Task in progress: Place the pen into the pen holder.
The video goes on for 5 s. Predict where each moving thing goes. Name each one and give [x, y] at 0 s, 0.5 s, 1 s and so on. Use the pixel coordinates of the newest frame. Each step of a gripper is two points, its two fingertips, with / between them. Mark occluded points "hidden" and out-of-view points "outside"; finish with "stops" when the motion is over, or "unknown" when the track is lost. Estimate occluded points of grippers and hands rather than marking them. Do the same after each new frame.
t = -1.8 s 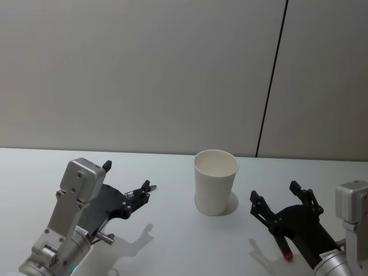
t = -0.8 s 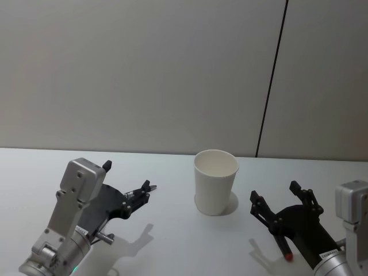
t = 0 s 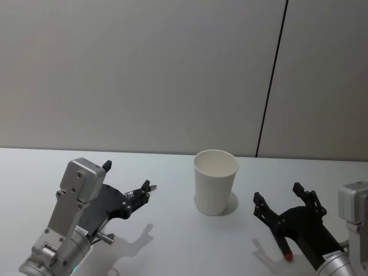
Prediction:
right gripper: [257, 194]/[296, 185] [267, 201]/[308, 194] [262, 203]/[303, 194] [257, 204]/[298, 196] [254, 207]/[294, 203] [253, 211]/[291, 209] [253, 213]/[288, 212] [253, 216]/[285, 214] [255, 215]/[283, 214] [260, 215]/[282, 214] [265, 215]/[278, 214]

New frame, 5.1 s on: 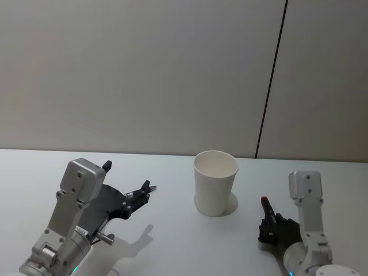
black marker with red ends: [275, 228] [274, 227] [269, 202] [272, 171] [278, 132] [268, 111] [245, 110] [227, 115] [219, 123] [217, 130] [215, 138]
right gripper: [266, 216]/[278, 214] [265, 214]/[276, 213] [262, 189]/[273, 188] [264, 159]/[276, 156] [270, 121]/[283, 117] [260, 101]/[274, 97] [237, 101]/[251, 96] [219, 106]/[232, 101] [211, 113]/[223, 108] [209, 119]/[221, 115] [207, 123]/[220, 119]

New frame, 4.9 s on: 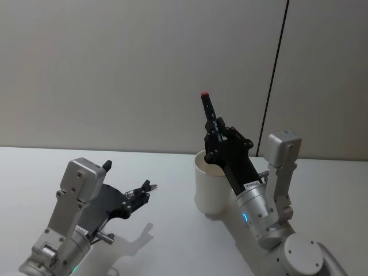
black marker with red ends: [216, 133] [210, 156] [213, 166] stops
left gripper: [109, 162]/[147, 182] [109, 162]/[147, 182] [109, 162]/[147, 182] [109, 162]/[147, 182] [109, 162]/[147, 182] [109, 162]/[147, 182] [109, 162]/[147, 182] [109, 162]/[147, 182] [109, 162]/[147, 182] [108, 162]/[145, 182] [100, 169]/[136, 190]
right gripper: [208, 123]/[220, 118] [204, 123]/[221, 119] [198, 124]/[226, 119] [203, 124]/[238, 118] [229, 123]/[266, 119] [246, 128]/[283, 126] [250, 154]/[289, 149] [253, 184]/[293, 175] [254, 193]/[293, 183] stops

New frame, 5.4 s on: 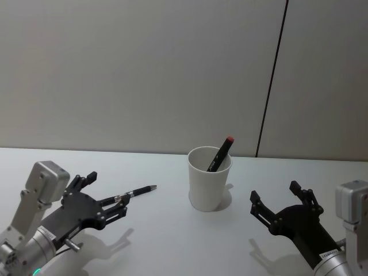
left gripper: [95, 174]/[128, 196] [94, 177]/[125, 198] [93, 180]/[122, 201] [93, 182]/[118, 203] [97, 184]/[121, 204] [100, 187]/[123, 206] [102, 191]/[125, 209] [102, 196]/[124, 214] [102, 197]/[124, 216] [99, 196]/[122, 213] [98, 195]/[120, 212]

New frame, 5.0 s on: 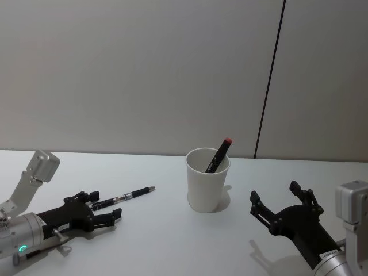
left gripper: [98, 195]/[120, 212] [100, 197]/[121, 216] [99, 198]/[121, 217] [98, 198]/[119, 216] [97, 197]/[119, 215] [97, 197]/[118, 214] [98, 197]/[117, 213] [102, 200]/[112, 210] [104, 203]/[109, 208] stops

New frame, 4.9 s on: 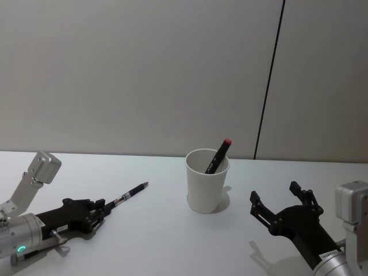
black and silver ballpoint pen: [120, 200] [120, 200] [120, 200] [120, 200] [120, 200] [120, 200] [120, 200] [124, 199] [135, 194] [139, 180] [139, 163]
left gripper: [104, 203]/[109, 208] [104, 203]/[109, 208] [104, 203]/[109, 208] [104, 203]/[109, 208] [104, 203]/[109, 208] [104, 203]/[109, 208] [104, 203]/[109, 208] [109, 201]/[115, 207] [120, 198]/[127, 203] [125, 186]/[133, 191] [124, 172]/[133, 177]

